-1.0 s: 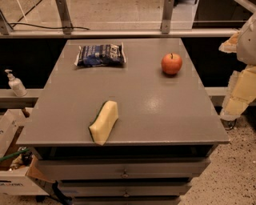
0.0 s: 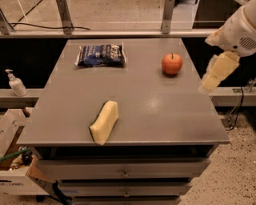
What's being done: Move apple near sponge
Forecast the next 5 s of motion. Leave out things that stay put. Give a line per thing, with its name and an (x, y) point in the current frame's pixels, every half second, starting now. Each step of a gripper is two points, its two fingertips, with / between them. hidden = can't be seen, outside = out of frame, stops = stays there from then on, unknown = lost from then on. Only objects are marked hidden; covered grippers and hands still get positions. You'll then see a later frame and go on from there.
red apple: (172, 64) (172, 64) (172, 64) (171, 64) (170, 63) (171, 61) (175, 59) (179, 57) (182, 64) (169, 83) (148, 98)
robot gripper: (204, 91)/(206, 41) (186, 81)/(195, 41) (174, 75)/(189, 43) (168, 75)/(182, 47) (163, 74)/(173, 52) (163, 73)/(169, 55) (169, 72)/(173, 54) (174, 71)/(177, 52) (179, 80)/(180, 58) (167, 100)/(167, 71) (147, 116)/(144, 84)

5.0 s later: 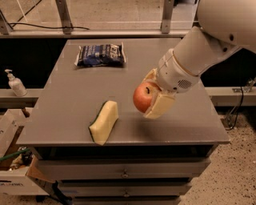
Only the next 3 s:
red apple: (148, 98) (141, 100) (137, 103) stops
robot gripper: (147, 116)/(144, 84) (140, 117)/(137, 86) (138, 119)/(134, 89) (139, 119)/(135, 90) (140, 121)/(134, 90) (141, 124)/(133, 90) (142, 128)/(131, 90)

